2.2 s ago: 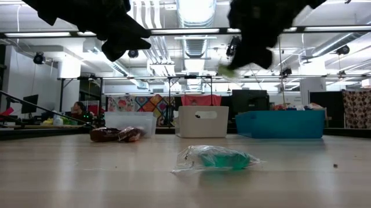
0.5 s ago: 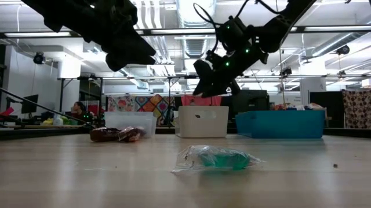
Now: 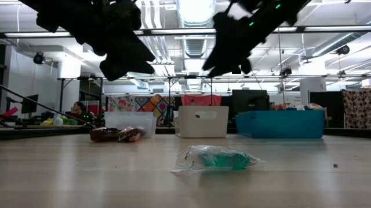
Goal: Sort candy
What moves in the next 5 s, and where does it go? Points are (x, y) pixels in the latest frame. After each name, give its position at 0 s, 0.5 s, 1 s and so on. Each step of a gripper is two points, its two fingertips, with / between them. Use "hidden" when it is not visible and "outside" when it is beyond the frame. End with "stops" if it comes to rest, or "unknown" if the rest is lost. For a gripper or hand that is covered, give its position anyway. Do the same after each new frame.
robot's left gripper: (152, 71)/(152, 61) (156, 59)/(152, 47) (116, 60)/(106, 43) outside outside outside outside outside outside outside (172, 3)/(172, 3)
robot's right gripper: (204, 70)/(209, 76) (293, 64)/(292, 78) outside outside outside outside outside outside (362, 52)/(347, 67) outside/(297, 18) outside

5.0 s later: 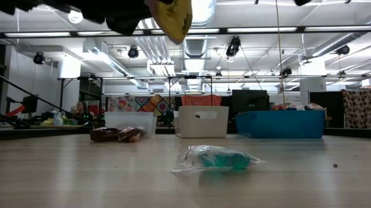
yellow candy packet: (172, 14) (145, 16) (142, 11) (151, 7) (155, 3) (175, 19) (225, 53) (248, 67) (258, 81) hidden hidden
robot's left gripper: (172, 3)/(172, 3) (139, 5)/(139, 5) (142, 3)/(141, 3) outside outside (157, 24)/(153, 11) (151, 38)/(150, 27) (129, 47)/(131, 35) (119, 50)/(122, 42) (122, 55)/(125, 49) (122, 55)/(124, 49)
robot's right gripper: outside outside outside outside outside (175, 8)/(175, 8) (223, 47)/(223, 47) (247, 59)/(247, 59) (257, 78)/(258, 78) (262, 86)/(263, 86) (263, 91)/(268, 90)

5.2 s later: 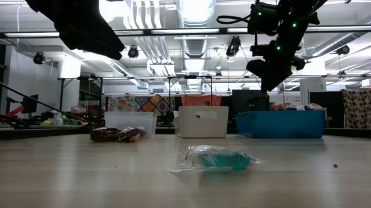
brown wrapped chocolate bar: (106, 135) (106, 135) (106, 135) (106, 135) (106, 135) (106, 135) (106, 135) (106, 135) (107, 135) (113, 116) (123, 92)
robot's left gripper: (120, 57)/(123, 50) (115, 62)/(116, 52) (97, 77)/(99, 67) (80, 89)/(82, 83) (76, 92)/(80, 90) (88, 115)/(89, 121) (100, 114)/(104, 119) (102, 123)/(107, 125) (105, 136)/(109, 138) (109, 123)/(110, 123) (122, 87)/(123, 87)
robot's right gripper: (263, 91)/(268, 90) (252, 78)/(257, 78) (243, 57)/(247, 59) (243, 41)/(246, 46) (253, 40)/(254, 47) (255, 37)/(256, 45) stops

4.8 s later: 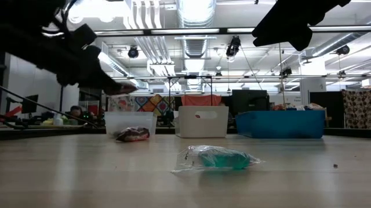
brown wrapped chocolate bar: (120, 88) (127, 98) (134, 108) (132, 107) (130, 107) (129, 106) hidden hidden hidden hidden hidden
robot's left gripper: (117, 89)/(118, 89) (128, 101)/(129, 101) (132, 108)/(132, 108) (137, 121)/(137, 121) (134, 121)/(133, 122) (124, 107)/(123, 105) (137, 77)/(138, 69) (140, 64)/(141, 57) (142, 51)/(143, 42) (143, 46)/(144, 37) (148, 58)/(149, 49)
robot's right gripper: (254, 37)/(255, 44) (254, 36)/(255, 43) (254, 36)/(255, 44) (259, 51)/(261, 57) (259, 51)/(261, 58) (263, 43)/(263, 53) (299, 61)/(301, 71) outside outside outside outside

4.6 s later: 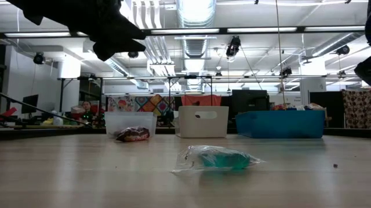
yellow and purple candy packet: hidden hidden (306, 148) (297, 148) (291, 148) (291, 148) (291, 148) (291, 148) (291, 148) (293, 146) (271, 80)
robot's left gripper: (144, 48)/(145, 39) (149, 59)/(150, 51) (149, 54)/(149, 44) (138, 36)/(133, 21) (158, 44)/(153, 33) (197, 79)/(197, 79) (201, 78)/(201, 78) (201, 78)/(201, 78) (201, 78)/(201, 78) (201, 79)/(201, 79) (197, 28)/(197, 28)
robot's right gripper: outside outside (305, 56)/(305, 56) (269, 64)/(269, 64) (280, 82)/(280, 82) (299, 70)/(298, 71) (299, 92)/(299, 92) (307, 105)/(287, 108) (294, 143)/(277, 139) (288, 150)/(287, 149) (263, 75)/(263, 75)

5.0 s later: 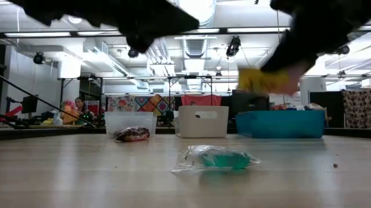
yellow and purple candy packet: (271, 80) (268, 75) (278, 102) (271, 108) (275, 110) hidden hidden hidden hidden hidden hidden
robot's left gripper: (197, 28)/(197, 28) (162, 1)/(162, 1) (157, 10)/(157, 10) (157, 11)/(157, 11) (157, 11)/(157, 11) (157, 13)/(157, 13) (156, 13)/(156, 13) (157, 14)/(157, 14) (153, 24)/(153, 24) (128, 35)/(128, 35) (125, 86)/(126, 85)
robot's right gripper: (263, 75)/(263, 75) (258, 70)/(258, 70) (268, 101)/(268, 101) (253, 108)/(253, 108) (260, 111)/(260, 111) (271, 109)/(272, 108) (275, 114)/(279, 113) (268, 113)/(272, 112) (252, 94)/(255, 94) (276, 55)/(273, 61) (316, 66)/(309, 73)

